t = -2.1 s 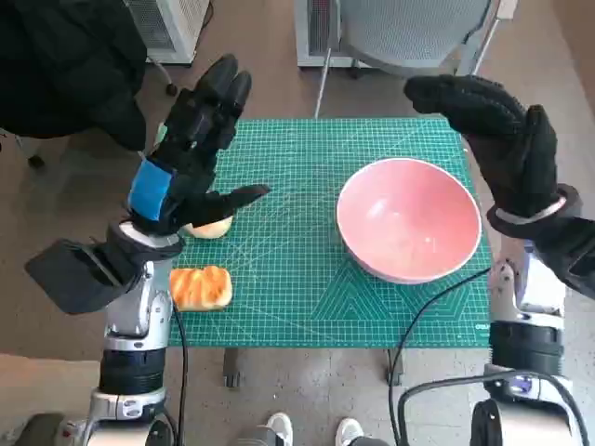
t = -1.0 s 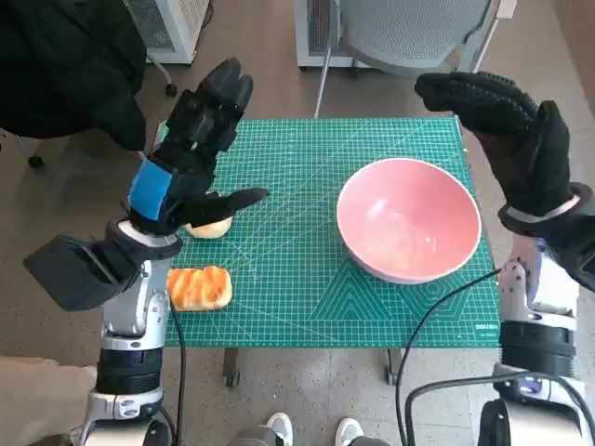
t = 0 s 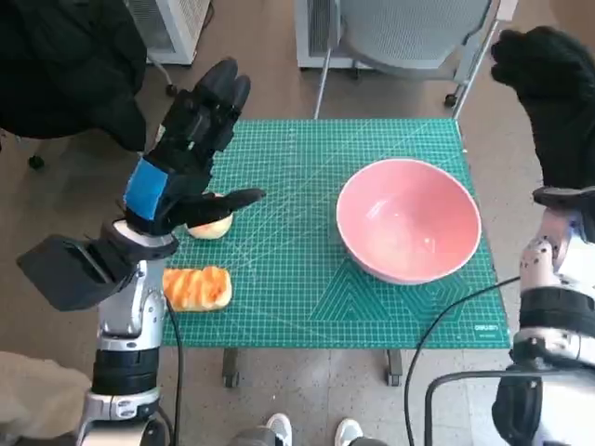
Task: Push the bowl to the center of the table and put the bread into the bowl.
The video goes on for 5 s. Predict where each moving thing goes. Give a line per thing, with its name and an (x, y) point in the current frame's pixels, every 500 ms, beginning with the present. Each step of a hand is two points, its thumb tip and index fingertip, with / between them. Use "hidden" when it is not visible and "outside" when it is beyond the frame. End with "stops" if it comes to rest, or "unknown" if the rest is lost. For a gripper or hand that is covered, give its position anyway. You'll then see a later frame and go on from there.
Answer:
pink bowl: (409, 221) (409, 221) (409, 221) (409, 221) (409, 221) (409, 221) (409, 221) (406, 222) (393, 227) (379, 232) (375, 234)
hand on the left: (263, 192)/(246, 77) (264, 191)/(245, 75) (261, 195)/(243, 79) (257, 199)/(239, 82) (254, 202)/(235, 85) (245, 207)/(226, 86) (238, 211)/(216, 86) (234, 210)/(207, 83) (231, 209)/(204, 83) stops
hand on the right: (593, 60)/(522, 34) (593, 91)/(539, 53) (588, 103)/(528, 92) (574, 114)/(516, 109) (558, 124)/(505, 122) (546, 140)/(494, 138) (540, 145)/(489, 143) (532, 150)/(483, 149) (521, 154)/(474, 154) (510, 158)/(466, 158) (491, 161)/(447, 161)

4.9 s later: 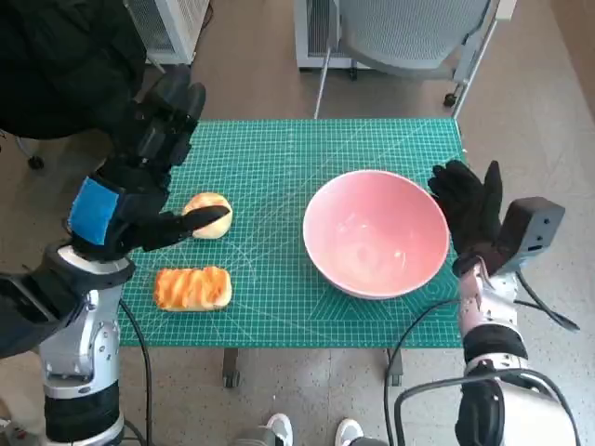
pink bowl: (376, 234) (371, 232) (357, 232) (348, 234) (338, 235) (321, 237) (311, 238) stops
hand on the left: (228, 210)/(201, 85) (226, 211)/(200, 88) (219, 213)/(196, 89) (216, 210)/(194, 89) (215, 210)/(193, 90) (212, 211)/(189, 90) (211, 213)/(187, 93) (210, 215)/(186, 96) (210, 217)/(184, 98) (211, 216)/(184, 96) (213, 215)/(185, 93)
hand on the right: (495, 162)/(451, 162) (477, 161)/(433, 161) (456, 157)/(415, 159) (444, 152)/(403, 155) (433, 148)/(392, 152) (413, 145)/(373, 149) (400, 141)/(361, 147) (394, 138)/(355, 145) (410, 125)/(367, 131) (446, 110)/(380, 110) (487, 98)/(387, 91)

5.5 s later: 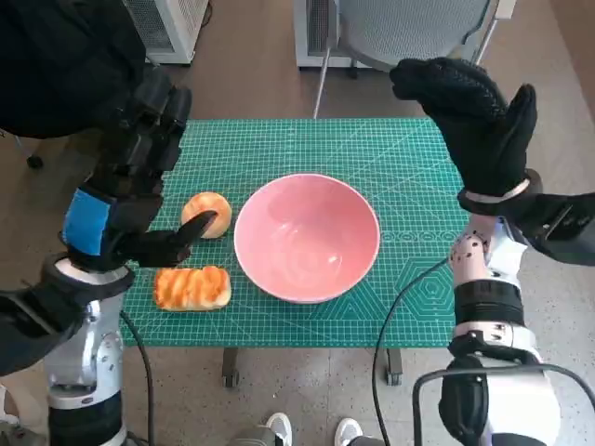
hand on the left: (216, 213)/(187, 89) (211, 214)/(179, 134) (206, 215)/(170, 179) (202, 217)/(165, 217) (205, 221)/(172, 224) (208, 225)/(179, 231) (208, 236)/(190, 237) (199, 271)/(214, 241) (196, 298)/(215, 252) (194, 304)/(212, 256) (191, 310)/(211, 262)
hand on the right: (528, 86)/(394, 72) (525, 88)/(394, 74) (522, 90)/(394, 76) (519, 92)/(393, 78) (519, 92)/(392, 79) (518, 91)/(392, 80) (517, 91)/(391, 81) (518, 89)/(390, 80) (520, 89)/(390, 79) (521, 91)/(390, 81) (521, 93)/(389, 84)

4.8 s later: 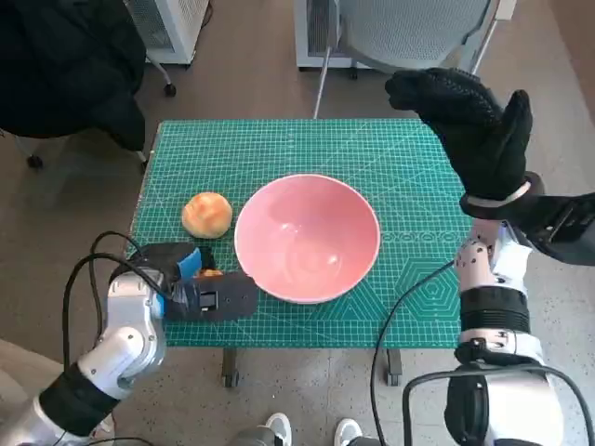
long ridged bread: (192, 290) (189, 290) (189, 260) (197, 225) (239, 196) (305, 187) hidden (300, 260) (303, 251) (309, 235) (306, 253)
hand on the left: (192, 308)/(210, 259) (189, 308)/(211, 258) (188, 281)/(213, 226) (194, 252)/(225, 188) (235, 226)/(268, 161) (302, 215)/(332, 160) (316, 214)/(348, 165) (311, 214)/(347, 156) (290, 200)/(326, 134) (260, 177)/(295, 107) (183, 164)/(210, 88)
hand on the right: (522, 92)/(390, 83) (520, 94)/(388, 86) (519, 94)/(387, 86) (520, 94)/(387, 86) (519, 96)/(386, 88) (520, 100)/(388, 90) (530, 103)/(395, 90) (532, 103)/(396, 89) (527, 102)/(393, 89) (522, 102)/(390, 92) (519, 104)/(389, 94)

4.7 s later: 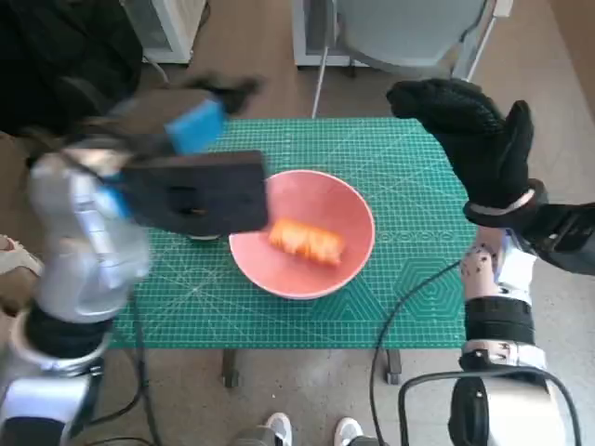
long ridged bread: (307, 242) (307, 255) (310, 244) (306, 249) (304, 252) stops
hand on the left: (218, 162)/(258, 84) (171, 168)/(191, 96) (172, 187)/(183, 127) (184, 205)/(196, 152) (197, 218)/(211, 169) (205, 225)/(221, 178) (208, 230)/(226, 184) (208, 231)/(228, 190) (207, 231)/(225, 191) (206, 229)/(222, 189) (205, 228)/(219, 187)

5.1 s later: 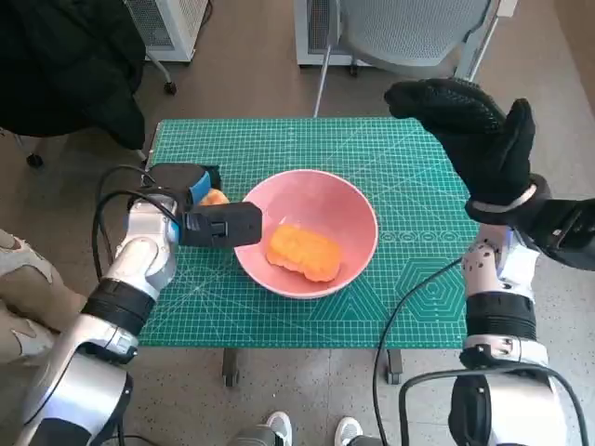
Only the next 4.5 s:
round bread bun: (206, 210) (204, 186) (215, 142) (262, 153) (302, 191) (321, 205) (313, 216) (305, 216) stops
hand on the left: (205, 228)/(218, 187) (197, 203)/(216, 161) (192, 162)/(229, 107) (237, 172)/(276, 118) (280, 205)/(319, 162) (295, 212)/(338, 165) (304, 218)/(338, 144) (309, 206)/(324, 115) (286, 176)/(286, 72) (261, 159)/(254, 48)
hand on the right: (522, 100)/(388, 94) (521, 100)/(387, 94) (521, 100)/(386, 94) (522, 101)/(388, 94) (524, 102)/(388, 94) (534, 103)/(394, 92) (532, 105)/(394, 93) (530, 103)/(393, 91) (534, 95)/(392, 80) (537, 87)/(390, 68)

